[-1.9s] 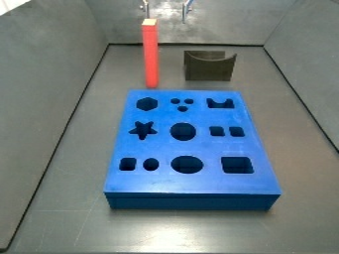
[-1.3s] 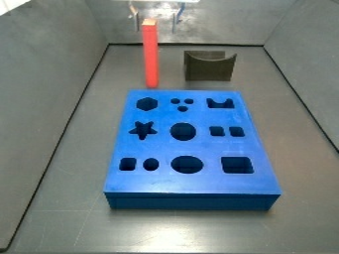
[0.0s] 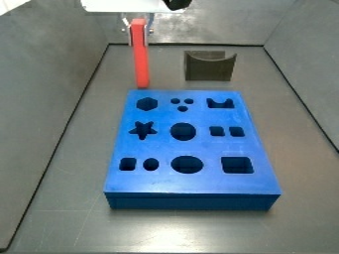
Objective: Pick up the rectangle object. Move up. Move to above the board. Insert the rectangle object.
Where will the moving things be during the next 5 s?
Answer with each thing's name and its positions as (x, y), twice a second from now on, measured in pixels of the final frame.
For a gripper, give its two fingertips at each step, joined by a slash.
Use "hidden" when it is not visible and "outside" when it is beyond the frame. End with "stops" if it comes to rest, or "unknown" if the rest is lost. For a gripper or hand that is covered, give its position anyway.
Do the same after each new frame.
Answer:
red rectangular block: (140, 53) (141, 53) (142, 52) (142, 52) (143, 51) (144, 51) (144, 50) (145, 50) (150, 45) (158, 24) (162, 11)
gripper: (149, 46)/(133, 46) (152, 43)/(136, 44) (154, 44)/(138, 44) (154, 44)/(138, 44) (154, 44)/(138, 44) (154, 44)/(138, 44) (154, 44)/(138, 44) (154, 44)/(138, 44) (160, 36)/(143, 37) (168, 7)/(149, 8) outside

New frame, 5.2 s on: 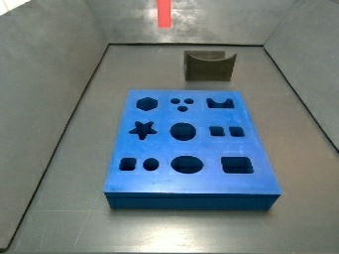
red rectangular block: (164, 5) (160, 4) (164, 4) (174, 10) (189, 20) (216, 39) (247, 58) (272, 72) (276, 86) (276, 103) (274, 116)
gripper: outside outside outside outside outside outside (281, 40)/(232, 37) (301, 71)/(253, 62) (295, 88)/(253, 75) (290, 113)/(256, 95) (287, 120)/(258, 100)

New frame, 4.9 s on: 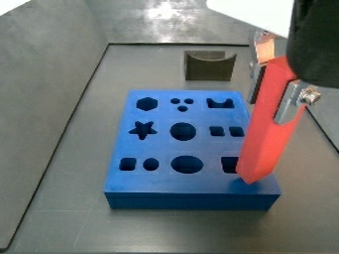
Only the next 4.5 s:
red rectangular block: (274, 117) (275, 115) (275, 112) (271, 112) (263, 115) (257, 117) (250, 118) (242, 121) stops
blue board with shaped holes: (190, 150) (190, 150) (190, 150) (190, 150) (190, 150) (190, 150) (190, 146) (189, 143) (185, 140) (184, 137)
gripper: (286, 121)/(257, 101) (282, 117)/(259, 96) (274, 113)/(262, 93) (262, 109)/(252, 89) (255, 115)/(246, 95) (256, 119)/(247, 99) (233, 126)/(228, 104) (221, 126)/(219, 102) (214, 130)/(212, 106) (219, 131)/(218, 107)

